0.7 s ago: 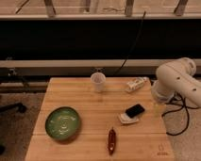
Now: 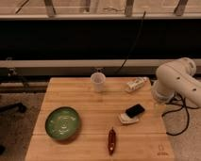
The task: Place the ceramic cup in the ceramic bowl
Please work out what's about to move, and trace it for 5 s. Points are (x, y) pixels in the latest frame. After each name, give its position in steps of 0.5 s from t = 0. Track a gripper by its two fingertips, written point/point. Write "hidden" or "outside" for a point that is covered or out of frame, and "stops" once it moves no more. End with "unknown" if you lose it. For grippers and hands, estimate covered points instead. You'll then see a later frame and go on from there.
robot's right gripper: (155, 116)/(149, 93) (154, 116)/(149, 93) (154, 114)/(148, 92) (151, 104)/(145, 82) (146, 98)/(141, 76) (142, 94)/(136, 72) (138, 90)/(131, 68) (133, 87)/(125, 66) (129, 85)/(121, 65) (124, 84)/(116, 64) (120, 84)/(112, 64)

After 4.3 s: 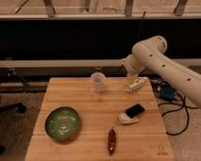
robot's right gripper: (127, 85)/(120, 64) (122, 84)/(114, 64) (117, 84)/(109, 65) (114, 84)/(107, 66) (112, 85)/(105, 67) (111, 85)/(103, 68) (110, 86)/(101, 70) (108, 87)/(100, 71) (107, 89)/(99, 73) (106, 89)/(98, 74) (106, 90)/(97, 74)

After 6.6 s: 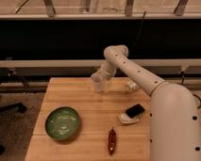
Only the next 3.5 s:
translucent plastic cup: (98, 82) (98, 82) (97, 82) (96, 82) (96, 82) (95, 83) stops
robot's right gripper: (105, 92)/(96, 77) (105, 95)/(96, 80) (104, 95)/(95, 82) (103, 93)/(96, 82) (102, 91)/(97, 84) (100, 88)/(99, 87) (100, 88)/(99, 86) (98, 87)/(97, 85)

